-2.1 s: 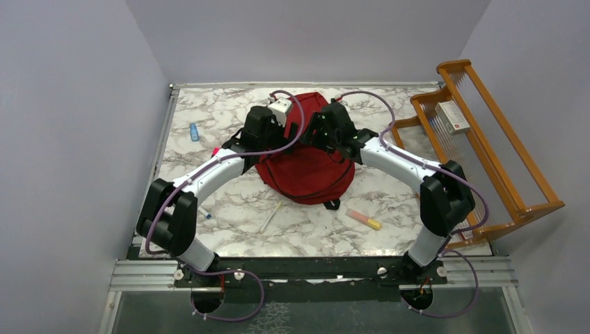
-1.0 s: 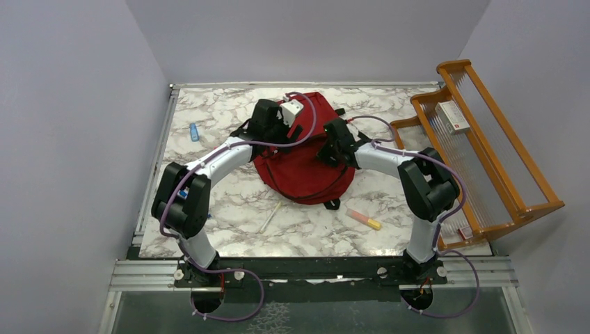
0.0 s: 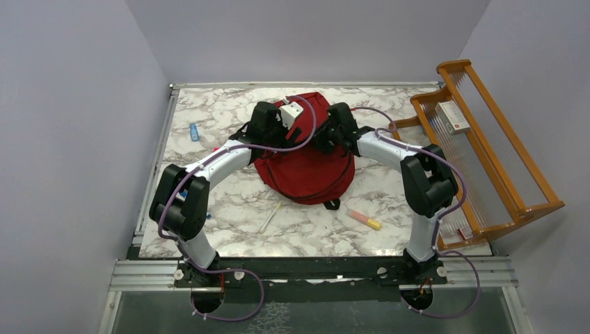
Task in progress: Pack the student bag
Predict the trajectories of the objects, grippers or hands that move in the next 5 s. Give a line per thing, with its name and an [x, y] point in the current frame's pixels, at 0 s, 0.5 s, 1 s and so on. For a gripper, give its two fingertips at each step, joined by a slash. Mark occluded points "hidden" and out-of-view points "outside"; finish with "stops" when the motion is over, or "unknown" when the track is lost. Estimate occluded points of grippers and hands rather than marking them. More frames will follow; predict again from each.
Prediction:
red backpack: [305, 150] [305, 150] [315, 147] [329, 140] [329, 140] [328, 139] [327, 139] [327, 139] [325, 140] [321, 143] [316, 144]
robot's left gripper: [273, 127]/[290, 141] [275, 126]/[292, 140] [291, 121]/[307, 136] [300, 126]/[314, 142] [300, 126]/[314, 142] [311, 122]/[325, 137] [322, 129]/[336, 145] [317, 127]/[327, 137] [315, 115]/[316, 115] [300, 116]/[300, 116] [290, 116]/[290, 116]
robot's right gripper: [307, 139]/[311, 144] [314, 147]/[314, 147] [334, 137]/[334, 137] [334, 138]/[337, 139] [336, 141]/[337, 142] [338, 145]/[338, 145] [341, 146]/[341, 146] [340, 146]/[340, 146] [339, 146]/[339, 146] [340, 145]/[345, 147] [353, 158]/[362, 159]

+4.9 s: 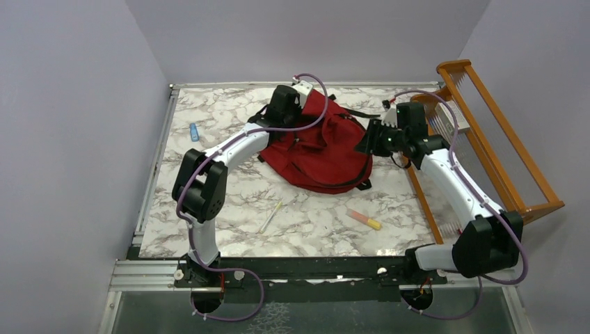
orange and yellow highlighter: [364, 219] [364, 219] [364, 219] [364, 219] [354, 225] [337, 199] [319, 149] [311, 131] [308, 129] hidden hidden
robot's right gripper: [354, 149]/[363, 151] [352, 200]/[367, 200] [353, 211]/[374, 211] [348, 215]/[366, 213] [349, 220]/[354, 219] [334, 191]/[339, 191] [313, 134]/[317, 136] [317, 123]/[321, 127] [306, 127]/[308, 131] [293, 120]/[299, 126] [308, 123]/[317, 128]

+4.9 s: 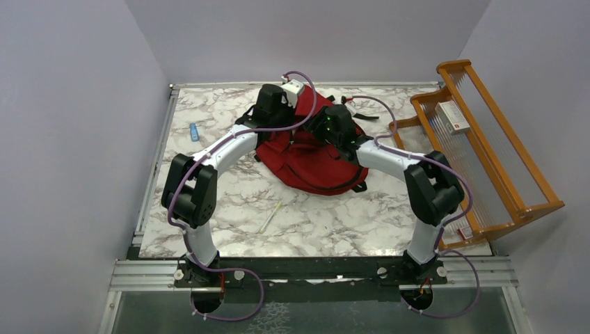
white pen with yellow tip: [271, 217] [271, 217] [271, 217] [271, 217] hidden hidden hidden [309, 158] [307, 149] [305, 138] [301, 130]
robot's right gripper: [304, 124]/[313, 130] [300, 148]/[311, 149] [275, 205]/[289, 205] [263, 214]/[278, 213] [267, 220]/[281, 219] [279, 220]/[281, 220] [286, 217]/[288, 216] [297, 183]/[299, 183] [308, 148]/[310, 149] [304, 147]/[305, 148] [299, 130]/[301, 132]

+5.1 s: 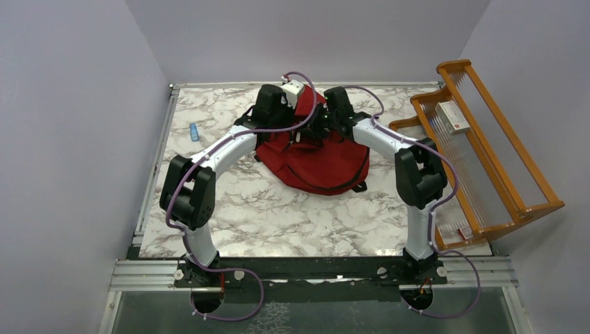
black highlighter with pink cap: hidden hidden hidden hidden hidden [214, 161] [214, 161] [216, 161] [228, 153] [284, 139] [319, 147]
robot's left gripper: [292, 118]/[292, 118] [292, 118]/[292, 118] [292, 118]/[292, 119] [285, 111]/[296, 116] [231, 130]/[246, 131] [204, 159]/[223, 157] [205, 163]/[220, 161] [212, 165]/[218, 165] [225, 158]/[230, 158] [274, 145]/[279, 146] [315, 156]/[319, 158]
robot's right gripper: [299, 130]/[300, 131] [301, 120]/[308, 124] [314, 122]/[321, 125] [324, 135]/[332, 137] [331, 148]/[339, 150] [329, 159]/[336, 160] [330, 160]/[337, 162] [329, 162]/[337, 163] [330, 163]/[337, 164] [327, 155]/[333, 158] [326, 145]/[332, 149]

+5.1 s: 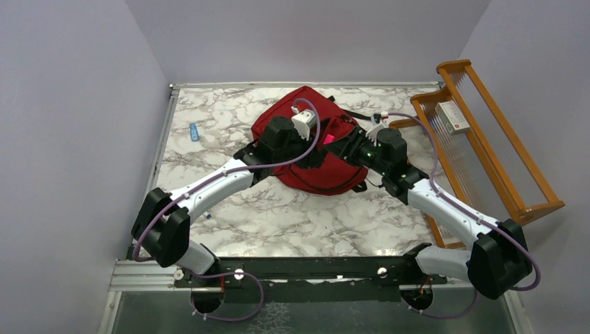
black highlighter with pink cap: [324, 149] [326, 149] [331, 152] [339, 159] [338, 161] [325, 156] [317, 139] [320, 130] hidden hidden hidden
robot's left gripper: [320, 157]/[324, 159] [323, 157]/[327, 159] [316, 143]/[329, 150] [290, 129]/[307, 141] [285, 124]/[297, 133] [290, 122]/[295, 126] [297, 127]/[297, 127] [300, 129]/[300, 129] [300, 129]/[300, 129] [300, 129]/[302, 131] [268, 106]/[279, 109]
robot's right gripper: [326, 145]/[332, 149] [326, 148]/[328, 150] [334, 148]/[336, 150] [339, 155]/[341, 156] [338, 157]/[340, 158] [324, 152]/[326, 154] [318, 134]/[319, 136] [313, 127]/[314, 130] [295, 123]/[298, 128] [310, 123]/[316, 128] [326, 136]/[334, 139]

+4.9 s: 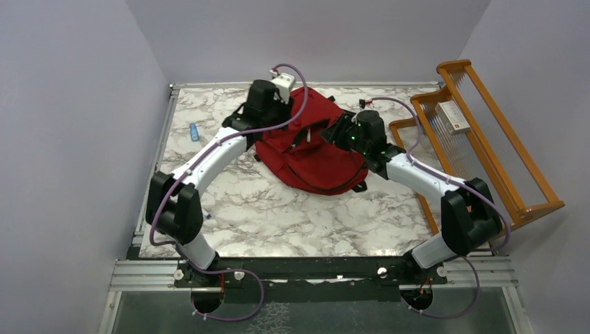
small light blue tube: [194, 132] hidden [194, 132] [194, 132] [199, 130] [227, 123] [291, 132] [321, 144] [327, 144] [336, 147] [344, 154]
robot's left gripper: [281, 114]/[291, 118] [204, 104]/[221, 102] [180, 125]/[198, 120] [186, 139]/[200, 134] [191, 135]/[196, 133] [211, 134]/[215, 133] [294, 134]/[297, 135] [320, 148]/[323, 150] [324, 150]/[328, 152] [314, 143]/[329, 152] [297, 120]/[314, 132]
robot's right gripper: [322, 132]/[330, 136] [334, 148]/[342, 150] [336, 158]/[344, 161] [336, 163]/[344, 165] [336, 165]/[344, 167] [335, 163]/[343, 165] [331, 141]/[338, 145] [328, 138]/[335, 144] [324, 144]/[327, 147] [334, 143]/[335, 144] [346, 150]/[348, 151]

